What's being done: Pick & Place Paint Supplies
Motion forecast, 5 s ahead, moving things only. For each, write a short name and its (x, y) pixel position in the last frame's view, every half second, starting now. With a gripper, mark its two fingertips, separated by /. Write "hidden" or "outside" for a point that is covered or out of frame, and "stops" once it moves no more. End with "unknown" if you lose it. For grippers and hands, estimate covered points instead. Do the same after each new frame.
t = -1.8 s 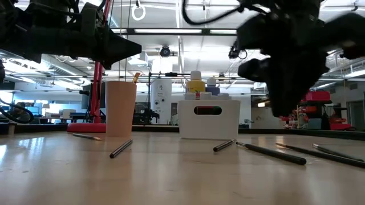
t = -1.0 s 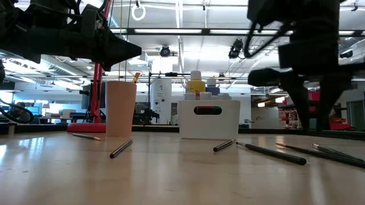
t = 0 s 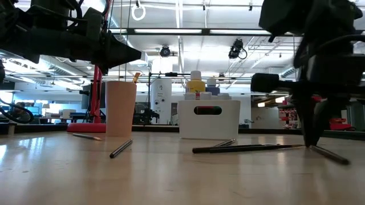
short black paintbrush: (327, 154) hidden (165, 11) (151, 19) (146, 16) (144, 20) (138, 26) (130, 41) (122, 57) (114, 74) hidden
robot's left gripper: (141, 56)/(141, 54) (141, 54)/(141, 51) (143, 36)/(139, 26) (158, 16)/outside (158, 12)/outside (156, 16)/(155, 11) (151, 17)/(150, 14) (132, 48)/(132, 47) (120, 77)/(121, 77) (117, 80)/(119, 78) (120, 70)/(121, 69)
robot's right gripper: (311, 147)/(311, 147) (225, 64)/(225, 64) (172, 7)/(172, 7) (161, 10)/(161, 10) (157, 2)/(157, 2) (155, 1)/outside (162, 5)/outside (169, 15)/(167, 10) stops

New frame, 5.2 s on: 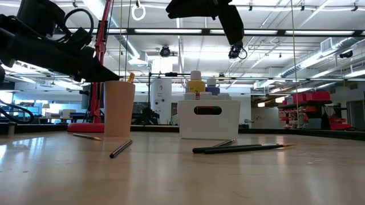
long black fine-tipped paintbrush: (249, 149) (249, 149) (249, 149) (249, 149) (249, 149) (246, 148) (222, 124) (174, 64) (131, 20) (112, 34) (108, 43)
thick black paintbrush: (236, 147) (236, 147) (236, 147) (236, 147) (236, 147) (223, 144) (196, 138) (179, 138) (165, 138) stops
black and silver paintbrush: (223, 145) (223, 145) (223, 145) (223, 145) (223, 145) (219, 143) (214, 139) stops
robot's left gripper: (117, 79)/(119, 78) (125, 47)/(124, 44) (115, 31)/(108, 25) (114, 36)/(107, 30) (114, 36)/(108, 30) (116, 38)/(110, 31) (118, 41)/(114, 35) (118, 39)/(114, 29) (118, 41)/(114, 30) stops
robot's right gripper: (170, 16)/(168, 11) outside (162, 10)/(161, 12) (235, 88)/(229, 88) (291, 137)/(280, 135) (297, 152)/(287, 150) (290, 134)/(290, 134) (202, 50)/(202, 50) (156, 17)/(156, 17) (135, 17)/(135, 17) (134, 28)/(134, 28)

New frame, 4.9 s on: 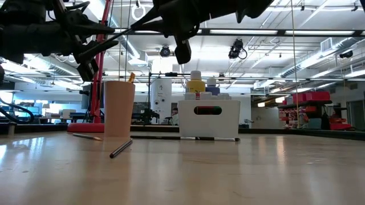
long black fine-tipped paintbrush: (106, 42) (114, 47) (117, 44) (120, 41) (122, 48) (125, 63) (127, 68) (128, 70) (125, 78) (118, 92) (114, 101)
robot's left gripper: (118, 43)/(115, 31) (127, 47)/(125, 37) (135, 52)/(135, 51) (135, 57)/(135, 56) (132, 49)/(132, 49) (132, 74)/(133, 74) (135, 73)/(135, 73) (135, 73)/(136, 73) (134, 77)/(135, 77) (137, 67)/(139, 67) (148, 41)/(150, 41)
robot's right gripper: (133, 27)/(133, 27) (139, 30)/(139, 30) (143, 34)/(142, 33) (143, 26)/(142, 22) (147, 24)/(148, 21) (145, 29)/(145, 26) (151, 55)/(152, 55) (148, 55)/(148, 55) (139, 59)/(139, 59) (135, 48)/(135, 50) (147, 60)/(146, 65)

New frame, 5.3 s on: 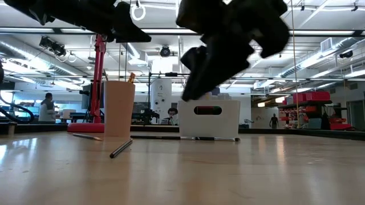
black paintbrush with gold ferrule: hidden hidden hidden hidden (347, 135) (265, 95) (156, 42) (150, 40) (144, 39) (135, 42) (131, 47)
robot's left gripper: (150, 39)/(151, 39) (149, 41)/(151, 41) (149, 42)/(151, 41) (149, 42)/(151, 41) (149, 42)/(151, 41) (155, 35)/(156, 33) (157, 30)/(156, 22) (158, 42)/(156, 26) (158, 30)/(155, 13) (159, 32)/(156, 16) (155, 38)/(154, 34)
robot's right gripper: (192, 96)/(184, 98) (327, 132)/(302, 132) outside/(360, 138) outside/(364, 161) outside (235, 67)/(235, 67) (174, 14)/(174, 14) (154, 5)/(154, 5) (170, 17)/(169, 17) (161, 19)/(161, 19) (157, 21)/(154, 17)

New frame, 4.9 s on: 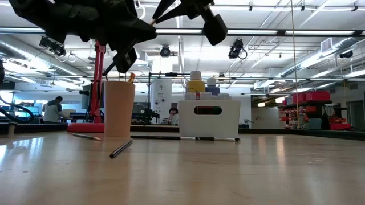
black paintbrush with gold ferrule: (130, 47) (135, 48) (139, 41) (138, 29) (136, 47) (133, 64) (129, 82) (122, 96) (121, 101) stops
robot's left gripper: (155, 35)/(155, 32) (157, 39)/(156, 36) (159, 31)/(158, 29) (151, 5)/(151, 3) (144, 21)/(144, 21) (143, 51)/(143, 51) (138, 76)/(140, 76) (139, 72)/(142, 72) (157, 29)/(159, 28) stops
robot's right gripper: (157, 21)/(155, 18) (175, 35)/(171, 30) (229, 39)/(226, 37) (244, 66)/(242, 65) (233, 12)/(232, 13) (232, 17)/(231, 19) (233, 21)/(230, 25) stops

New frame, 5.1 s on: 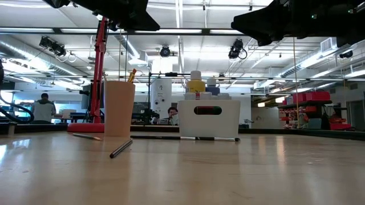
robot's left gripper: (157, 28)/(160, 27) (157, 28)/(160, 27) (157, 28)/(160, 27) (156, 42)/(158, 41) (159, 41)/(161, 39) (154, 49)/(155, 45) (129, 53)/(128, 49) (124, 52)/(123, 47) (117, 62)/(115, 58) (93, 98)/(86, 97) (98, 136)/(89, 140)

